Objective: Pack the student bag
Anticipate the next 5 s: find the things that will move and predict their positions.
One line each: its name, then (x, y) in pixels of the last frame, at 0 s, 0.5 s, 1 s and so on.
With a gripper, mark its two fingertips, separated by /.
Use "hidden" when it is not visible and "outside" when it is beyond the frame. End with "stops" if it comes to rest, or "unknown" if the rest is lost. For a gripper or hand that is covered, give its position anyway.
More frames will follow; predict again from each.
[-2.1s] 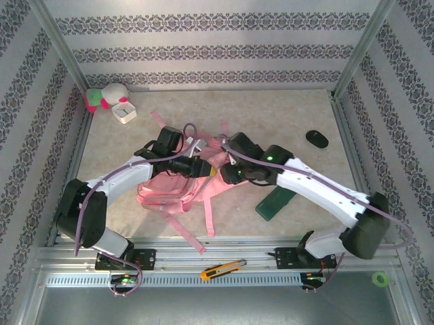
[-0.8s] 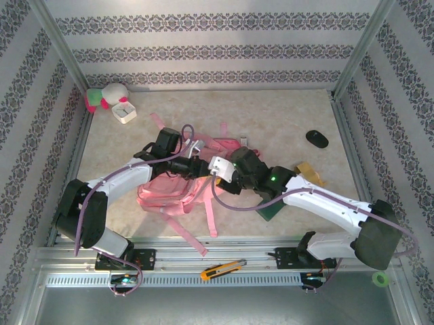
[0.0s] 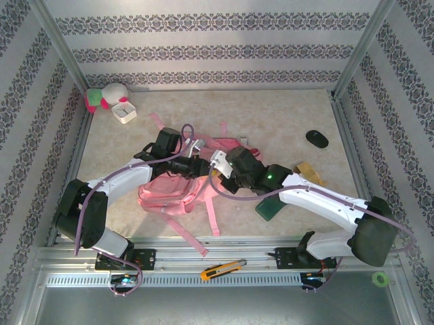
pink backpack: (189, 174) (188, 174) (184, 172) (181, 169) (178, 169) (178, 170) (172, 171) (167, 171) (164, 171) (162, 173) (161, 174)
robot's left gripper: (214, 174)/(215, 173) (213, 176)/(214, 175) (204, 175)/(206, 176) (183, 176)/(192, 185) (201, 178)/(205, 195) (204, 190)/(204, 190) (190, 197)/(190, 197) (180, 195)/(182, 216) (197, 200)/(197, 202) (180, 202)/(180, 209) (198, 195)/(203, 212)
robot's right gripper: (222, 173)/(223, 172) (222, 174)/(222, 174) (227, 172)/(227, 172) (219, 187)/(219, 187) (217, 190)/(217, 190) (224, 189)/(224, 189) (224, 190)/(224, 190) (207, 200)/(207, 200) (211, 197)/(211, 197) (211, 196)/(211, 196) (208, 198)/(208, 198)

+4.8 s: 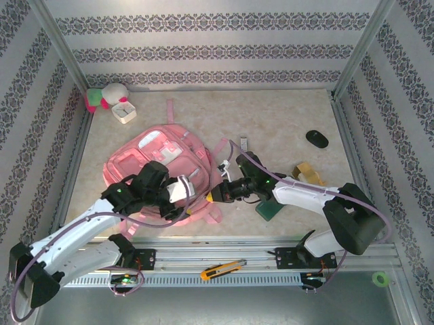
pink backpack: (161, 174) (161, 174) (159, 179) (159, 180) (159, 181) (158, 183) (158, 184) (158, 184) (158, 184) (160, 187) (160, 188)
robot's left gripper: (185, 191)/(190, 211) (201, 200)/(201, 201) (186, 213)/(186, 213) (180, 206)/(181, 223) (194, 196)/(202, 207) (192, 204)/(192, 204) (193, 207)/(193, 207) (194, 205)/(194, 206) (195, 207)/(195, 207) (192, 207)/(192, 207) (189, 212)/(189, 212)
robot's right gripper: (208, 199)/(208, 199) (213, 193)/(213, 193) (210, 188)/(210, 188) (209, 184)/(209, 184) (211, 186)/(211, 186) (209, 190)/(209, 190) (207, 197)/(209, 196) (205, 203)/(210, 199) (204, 201)/(210, 196) (215, 200)/(220, 190) (204, 210)/(205, 198)

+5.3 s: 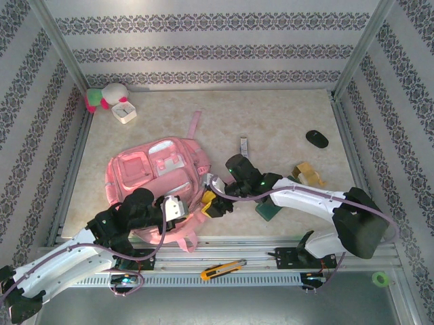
pink backpack: (160, 188) (160, 188) (160, 188) (161, 189) (161, 189) (161, 188) (163, 192) (167, 194) (169, 188) (172, 182) (176, 176)
robot's left gripper: (189, 212)/(189, 212) (190, 212)/(190, 212) (191, 211)/(191, 211) (191, 208)/(191, 209) (180, 176)/(192, 197) (182, 184)/(193, 202) (179, 191)/(179, 191) (179, 201)/(179, 201) (179, 184)/(179, 184) (179, 161)/(179, 161) (185, 162)/(185, 162)
robot's right gripper: (202, 212)/(202, 204) (201, 214)/(202, 208) (201, 213)/(202, 210) (207, 202)/(207, 202) (211, 204)/(211, 204) (211, 205)/(211, 205) (217, 195)/(217, 195) (218, 182)/(218, 182) (213, 157)/(214, 156) (220, 147)/(233, 143) (201, 185)/(214, 184)

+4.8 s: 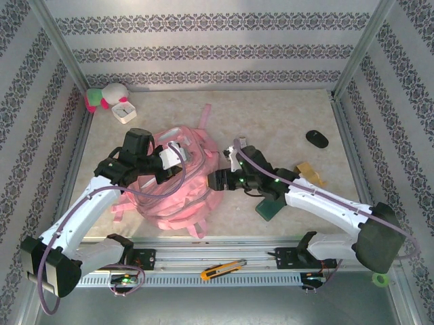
pink backpack: (174, 178) (179, 172) (182, 172) (181, 178) (181, 179) (181, 179) (181, 179) (181, 178) (181, 175) stops
robot's left gripper: (185, 164)/(185, 164) (187, 160)/(187, 160) (183, 172)/(183, 172) (182, 176)/(182, 176) (182, 177)/(183, 177) (183, 177)/(183, 177) (183, 176)/(183, 176) (182, 172)/(182, 172) (182, 169)/(182, 169) (181, 167)/(181, 167) (180, 173)/(180, 173)
robot's right gripper: (208, 180)/(221, 177) (186, 196)/(199, 193) (216, 172)/(226, 164) (220, 169)/(221, 157) (215, 167)/(215, 160) (224, 172)/(223, 165) (215, 166)/(216, 158) (214, 164)/(214, 164) (213, 163)/(213, 163) (211, 160)/(211, 160) (217, 160)/(220, 154)

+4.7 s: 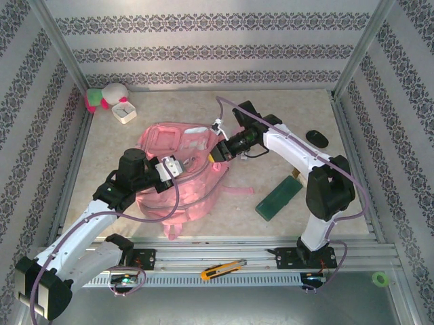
robot's left gripper: (181, 167)/(181, 167) (181, 173)/(181, 173) (182, 174)/(182, 174) (181, 173)/(181, 173) (181, 175)/(181, 175) (180, 177)/(180, 177) (180, 177)/(180, 177) (179, 169)/(179, 169) (184, 168)/(184, 168) (188, 164)/(188, 164) (191, 160)/(191, 160)
robot's right gripper: (210, 160)/(210, 159) (217, 163)/(219, 156) (212, 165)/(213, 160) (211, 161)/(211, 161) (210, 161)/(210, 161) (211, 159)/(211, 159) (209, 163)/(209, 163) (206, 175)/(206, 175) (199, 180)/(199, 180) (196, 181)/(196, 181) (190, 182)/(190, 182)

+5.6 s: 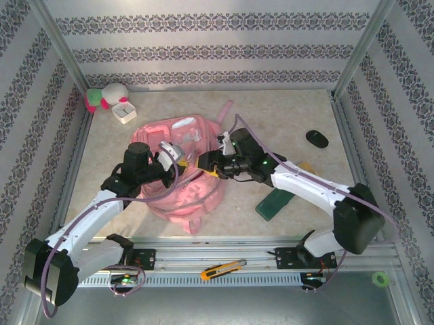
pink backpack: (178, 167) (177, 167) (176, 166) (175, 165) (175, 164) (179, 163) (186, 164) stops
robot's left gripper: (188, 163)/(188, 164) (173, 152)/(180, 158) (160, 185)/(170, 187) (166, 186)/(175, 187) (175, 185)/(175, 185) (165, 181)/(165, 181) (168, 183)/(175, 184) (177, 187)/(187, 188) (182, 187)/(186, 187) (183, 186)/(183, 186) (188, 184)/(190, 185)
robot's right gripper: (196, 165)/(205, 170) (191, 166)/(191, 166) (184, 163)/(184, 163) (183, 163)/(183, 163) (182, 162)/(182, 162) (199, 157)/(199, 157) (205, 155)/(205, 155) (199, 158)/(199, 159) stops

